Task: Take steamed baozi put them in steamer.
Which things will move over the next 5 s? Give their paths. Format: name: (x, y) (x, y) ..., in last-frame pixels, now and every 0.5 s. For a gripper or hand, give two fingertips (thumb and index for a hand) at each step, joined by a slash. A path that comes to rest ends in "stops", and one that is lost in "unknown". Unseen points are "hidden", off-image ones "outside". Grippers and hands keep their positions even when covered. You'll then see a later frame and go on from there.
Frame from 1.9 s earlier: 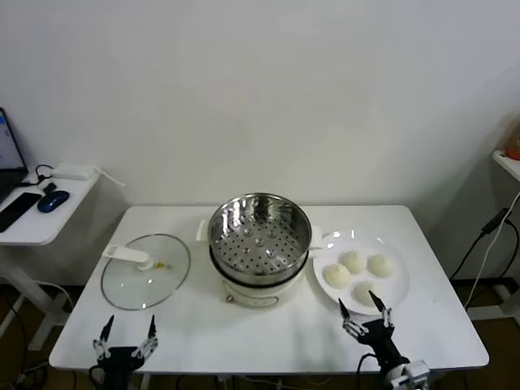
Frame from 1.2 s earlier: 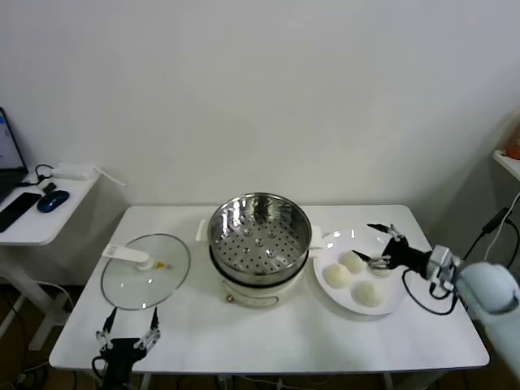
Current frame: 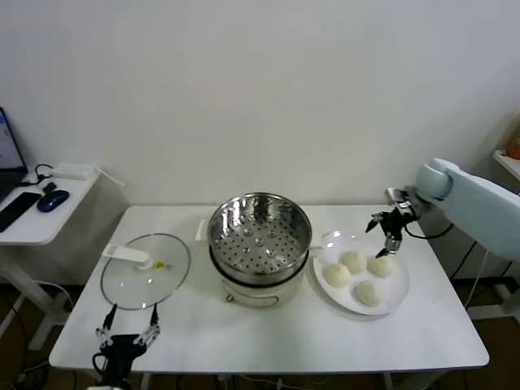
white baozi: (353, 262) (353, 262) (353, 262) (353, 262) (353, 261) (353, 257) (356, 238) (332, 202) (291, 195) (267, 207) (258, 218)
robot's right gripper: (368, 231)/(377, 257) (360, 240)/(370, 265) (355, 247)/(366, 271) (352, 247)/(362, 271) (350, 250)/(359, 271) (350, 249)/(359, 269) (352, 231)/(362, 251) (323, 188)/(343, 204) (277, 188)/(302, 195) (251, 203)/(275, 205) (247, 214)/(270, 214)

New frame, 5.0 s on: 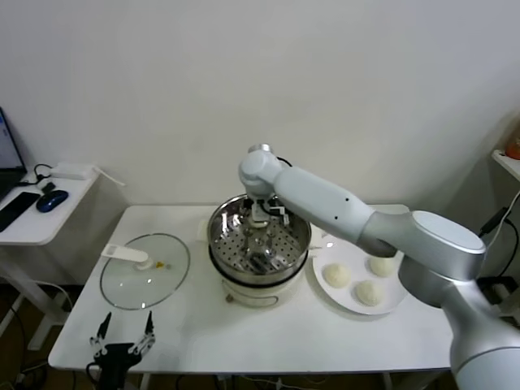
robot's right gripper: (247, 214)/(270, 214) (241, 217)/(269, 218) (245, 211)/(273, 211) (265, 195)/(295, 202) (322, 195)/(342, 220) (344, 225)/(356, 251) (341, 250)/(352, 275) (337, 258)/(347, 283) (334, 260)/(344, 285) (332, 264)/(341, 287) (331, 262)/(339, 282)

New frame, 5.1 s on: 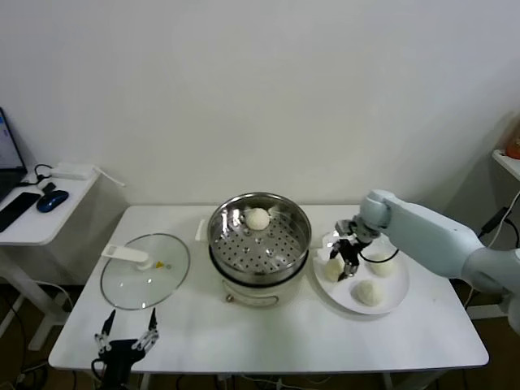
white baozi: (336, 269) (336, 233) (307, 200) (263, 206) (235, 228) (231, 237) (233, 239) stops
robot's right gripper: (332, 259)/(340, 279) (332, 223)/(339, 244) (305, 187)/(310, 208) (258, 198)/(263, 219) (231, 219)/(236, 240) (227, 227)/(233, 247) (229, 226)/(237, 251) (233, 220)/(242, 245) (284, 202)/(298, 228) (352, 227)/(366, 255) (368, 264)/(383, 292)

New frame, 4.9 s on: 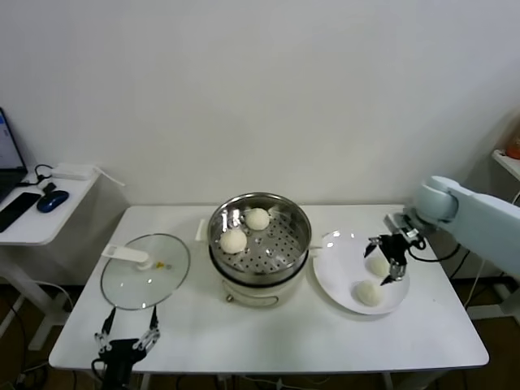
white baozi: (369, 292) (369, 292) (369, 292) (370, 292) (370, 289) (365, 269) (341, 233) (302, 232) (271, 238) (262, 250) (264, 256)
human hand: outside outside outside outside (11, 206)/(32, 200) (9, 206)/(29, 202) (4, 205)/(22, 200) (4, 208)/(21, 203) (3, 210)/(19, 204) stops
robot's left gripper: (115, 303)/(155, 301) (114, 307)/(154, 304) (114, 309)/(154, 306) (114, 309)/(154, 307) (114, 309)/(154, 307) (115, 309)/(155, 306) (117, 310)/(156, 307) (112, 313)/(152, 310) (115, 314)/(154, 311) stops
robot's right gripper: (367, 256)/(381, 284) (369, 272)/(383, 300) (364, 278)/(377, 305) (364, 280)/(376, 304) (364, 278)/(376, 301) (358, 258)/(375, 281) (328, 220)/(355, 235) (282, 220)/(311, 226) (254, 236)/(281, 236) (248, 246)/(275, 243) (252, 254)/(278, 250)

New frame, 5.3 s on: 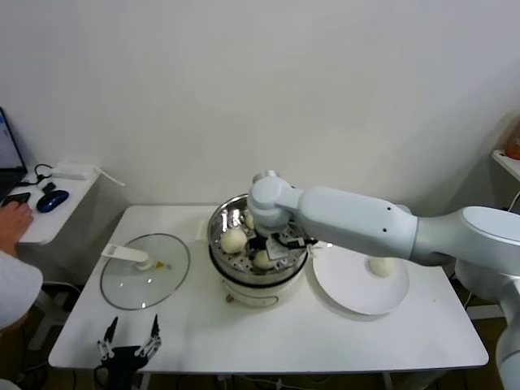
white baozi: (381, 265) (381, 265) (381, 265) (381, 265) (381, 265) (381, 265) (381, 265) (380, 265) (379, 265) (379, 262) (373, 243)
robot's left gripper: (118, 313)/(156, 310) (117, 312)/(156, 310) (118, 311)/(156, 309) (121, 304)/(159, 303) (120, 302)/(159, 300) (120, 304)/(158, 302) (118, 307)/(157, 305) (116, 310)/(155, 307) stops
robot's right gripper: (252, 257)/(279, 253) (248, 255)/(280, 251) (265, 229)/(298, 233) (315, 194)/(336, 218) (366, 205)/(376, 232) (384, 234)/(392, 260) (382, 240)/(389, 266) (379, 247)/(388, 272) (377, 252)/(386, 275) (378, 253)/(386, 273) (373, 233)/(382, 254)

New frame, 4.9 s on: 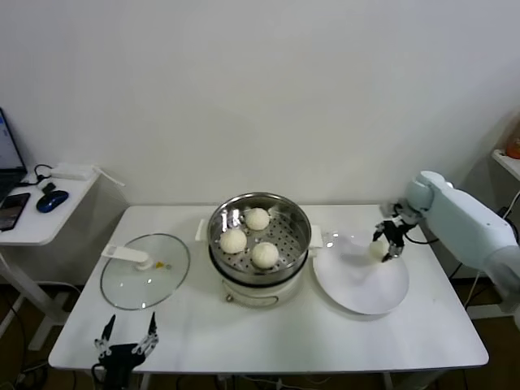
white baozi: (379, 250) (353, 213) (302, 202) (282, 213) (284, 229) (288, 230) stops
robot's right gripper: (375, 240)/(384, 260) (347, 202)/(357, 222) (296, 186)/(304, 207) (272, 206)/(278, 227) (283, 217)/(289, 238) (286, 218)/(293, 238) (286, 214)/(294, 238) (296, 203)/(305, 229) (314, 189)/(315, 217) (334, 168)/(318, 194) (364, 191)/(336, 206)

